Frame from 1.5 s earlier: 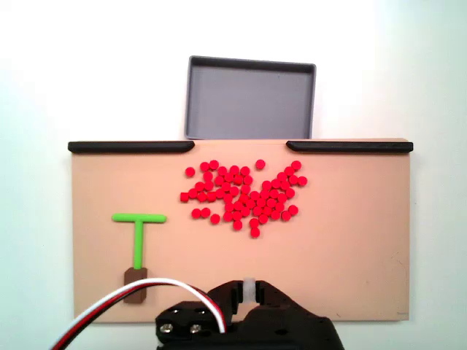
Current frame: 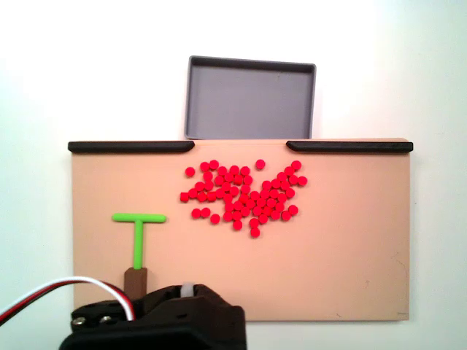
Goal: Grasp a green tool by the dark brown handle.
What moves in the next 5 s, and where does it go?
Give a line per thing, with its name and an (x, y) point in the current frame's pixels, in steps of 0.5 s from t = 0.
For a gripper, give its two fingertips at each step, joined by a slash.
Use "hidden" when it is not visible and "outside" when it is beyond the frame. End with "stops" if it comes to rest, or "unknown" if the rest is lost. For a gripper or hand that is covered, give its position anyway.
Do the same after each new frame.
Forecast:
black robot gripper: (184, 287)/(191, 285) (158, 288)/(176, 287) (131, 290)/(160, 289) (105, 292)/(144, 290) (112, 295)/(151, 293) (118, 292)/(157, 291) (117, 284)/(156, 282) (121, 282)/(155, 281) (125, 281)/(155, 280) (130, 280)/(155, 280) (130, 281)/(153, 280)

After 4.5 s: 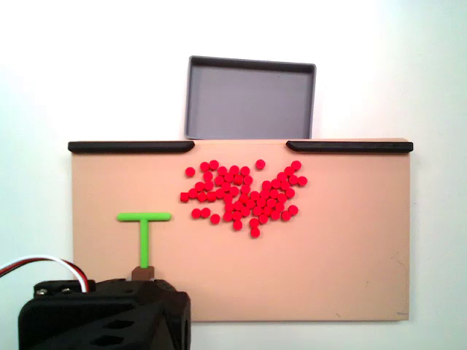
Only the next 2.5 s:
green T-shaped tool with brown handle: (144, 257) (142, 256) (169, 279) (212, 283) (258, 282) (286, 281)
black robot gripper: (130, 280)/(155, 280) (130, 281)/(153, 280) (160, 313)/(185, 308) (201, 318)/(227, 315) (244, 315)/(271, 316) (270, 314)/(298, 316)

